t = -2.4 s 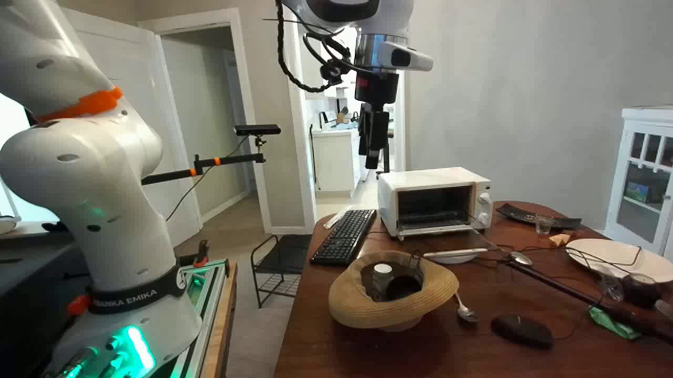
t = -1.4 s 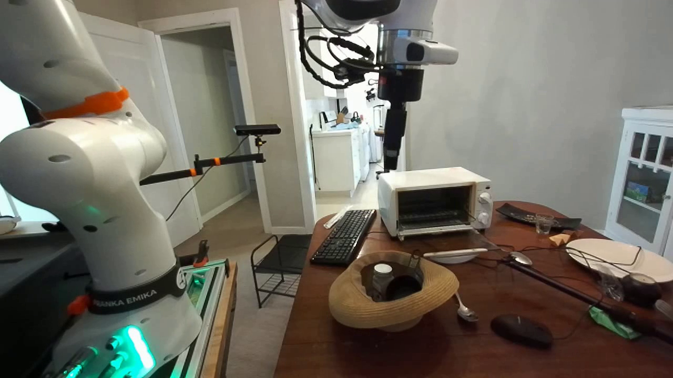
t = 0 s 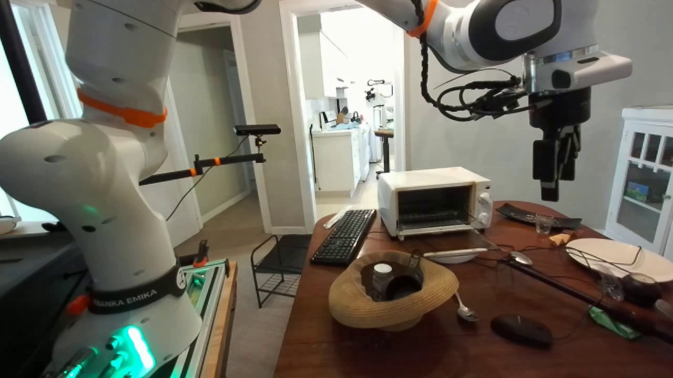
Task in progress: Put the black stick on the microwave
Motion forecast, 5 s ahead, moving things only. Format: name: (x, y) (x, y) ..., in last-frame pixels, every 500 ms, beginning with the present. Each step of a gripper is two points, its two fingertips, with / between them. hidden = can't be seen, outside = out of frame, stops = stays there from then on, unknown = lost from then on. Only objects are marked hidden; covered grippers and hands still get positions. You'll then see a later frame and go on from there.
gripper: (553, 200)/(567, 181) (559, 237)/(573, 213) (568, 265)/(576, 239) (571, 278)/(578, 252) (589, 285)/(599, 258) (636, 317)/(645, 287) (629, 331)/(640, 301) (625, 332)/(635, 307) (623, 331)/(630, 310) (624, 328)/(628, 317) (620, 342)/(626, 334)

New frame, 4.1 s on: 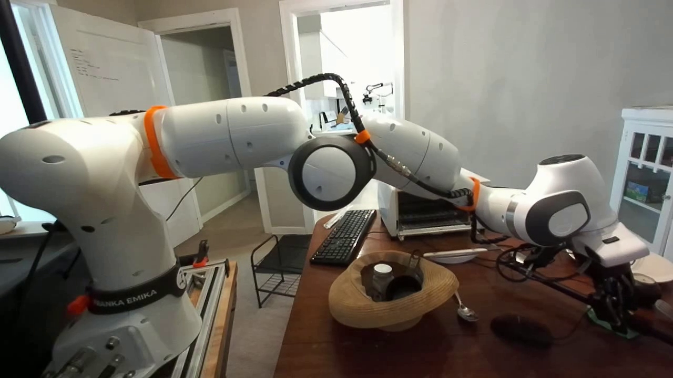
long black stick: (613, 314) (610, 320) (608, 324) (608, 324) (608, 325) (606, 326) (603, 328) (602, 330) (602, 330) (602, 332) (606, 327)
gripper: (623, 331)/(630, 310) (621, 336)/(623, 331) (621, 332)/(629, 319) (612, 319)/(627, 293) (602, 336)/(613, 308) (596, 345)/(609, 317) (588, 346)/(605, 321) (589, 341)/(608, 319) (591, 346)/(599, 320) (591, 347)/(597, 322) (591, 345)/(594, 336)

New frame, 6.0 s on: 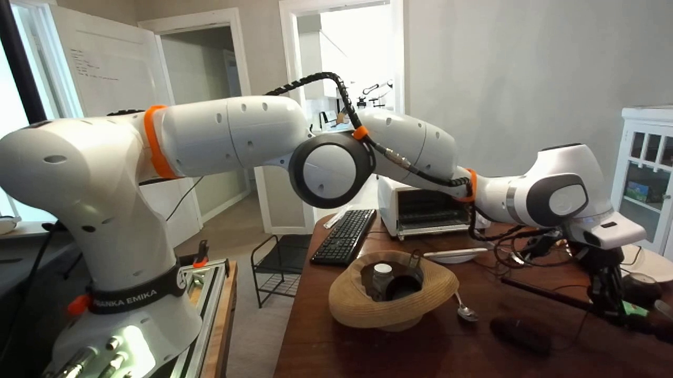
long black stick: (614, 316) (637, 303) (661, 296) (669, 284) (667, 246) (658, 213) (650, 181) (634, 173) (612, 164) (547, 139) (529, 137)
gripper: (619, 324)/(621, 318) (659, 314)/(661, 308) outside outside outside outside outside (664, 188)/(666, 179) (584, 168)/(583, 161) (513, 144)/(511, 138) (499, 144)/(497, 139)

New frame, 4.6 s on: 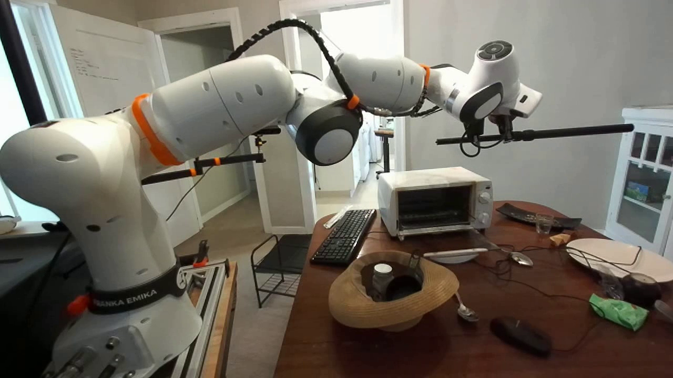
long black stick: (534, 134) (527, 137) (529, 138) (478, 152) (459, 159) (458, 156) (450, 153) (446, 161) (443, 164) stops
gripper: (507, 142)/(505, 137) (501, 145)/(499, 140) (504, 146)/(502, 141) (463, 158)/(460, 154) (448, 166)/(445, 162) (443, 161)/(440, 157) (436, 159)/(434, 155) (427, 167)/(425, 163) stops

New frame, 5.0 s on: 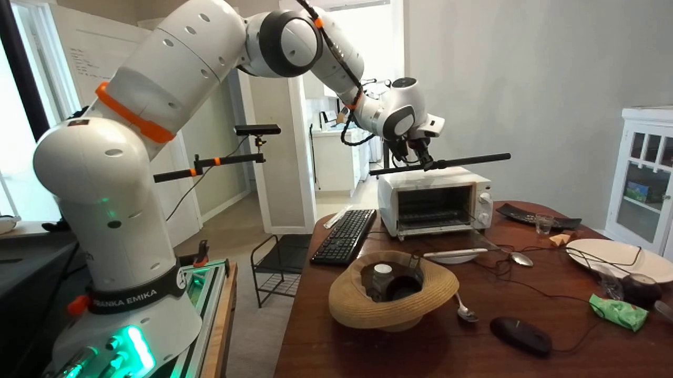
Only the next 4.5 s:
gripper: (427, 169)/(424, 166) (429, 172)/(426, 169) (420, 171)/(417, 168) (418, 177)/(416, 174) (418, 178)/(416, 175) (419, 180)/(414, 171) (419, 177)/(413, 165) (417, 161)/(414, 153) (395, 173)/(405, 165) (391, 177)/(403, 168)

